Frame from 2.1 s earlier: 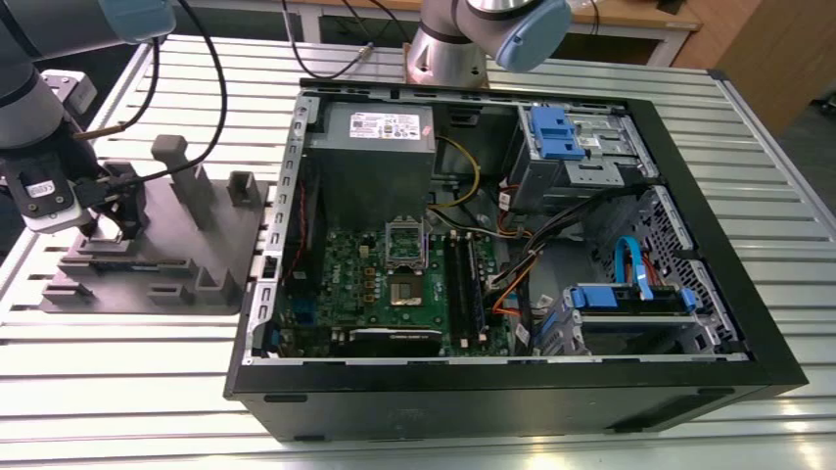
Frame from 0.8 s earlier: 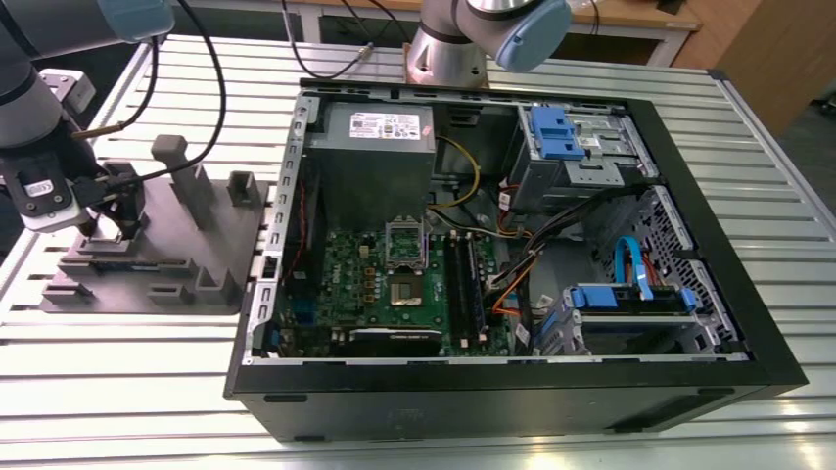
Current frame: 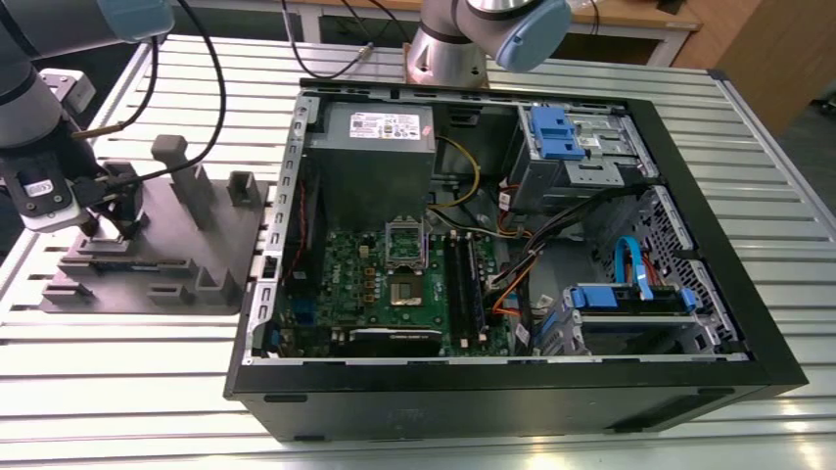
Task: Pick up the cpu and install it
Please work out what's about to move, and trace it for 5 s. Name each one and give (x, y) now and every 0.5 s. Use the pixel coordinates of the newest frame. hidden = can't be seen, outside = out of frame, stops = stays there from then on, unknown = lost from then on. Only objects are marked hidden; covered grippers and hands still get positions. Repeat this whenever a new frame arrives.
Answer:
silver square CPU: (108, 228) (106, 226) (104, 224) (102, 222) (102, 222) (102, 221) (101, 220) stops

